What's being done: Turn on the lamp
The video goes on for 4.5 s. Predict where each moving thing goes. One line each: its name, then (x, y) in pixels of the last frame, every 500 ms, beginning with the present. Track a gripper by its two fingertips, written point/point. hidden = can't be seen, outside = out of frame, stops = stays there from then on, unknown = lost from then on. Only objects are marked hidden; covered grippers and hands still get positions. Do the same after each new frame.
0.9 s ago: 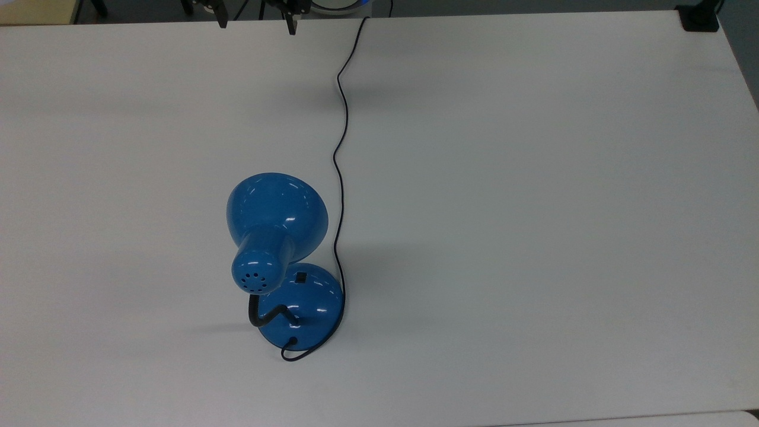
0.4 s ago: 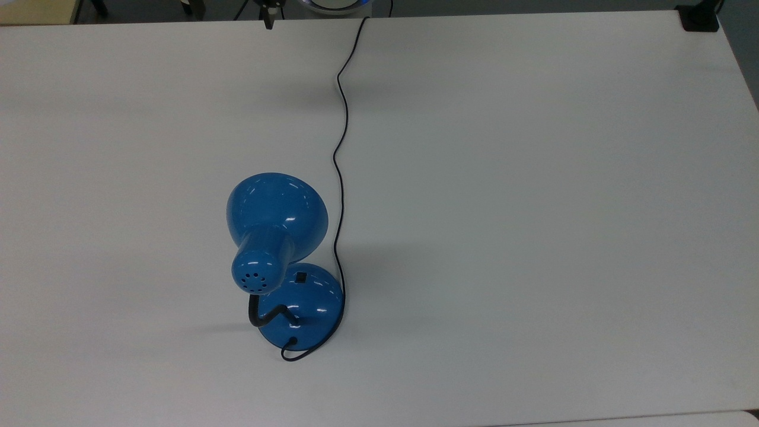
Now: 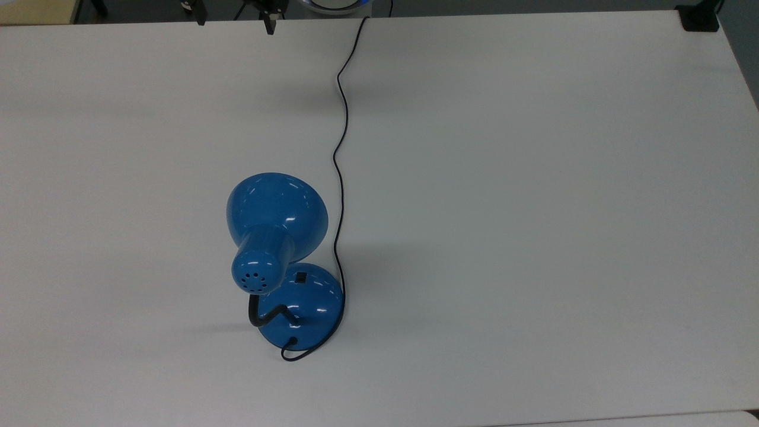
gripper: (209, 26)/(269, 32) (222, 48)/(250, 48) (241, 146)/(242, 146) (273, 226)/(273, 226) (283, 257)/(283, 257) (292, 274)/(292, 274) (304, 284)/(304, 284) (307, 284)/(307, 284) (306, 214)/(307, 214) (253, 90)/(282, 91)

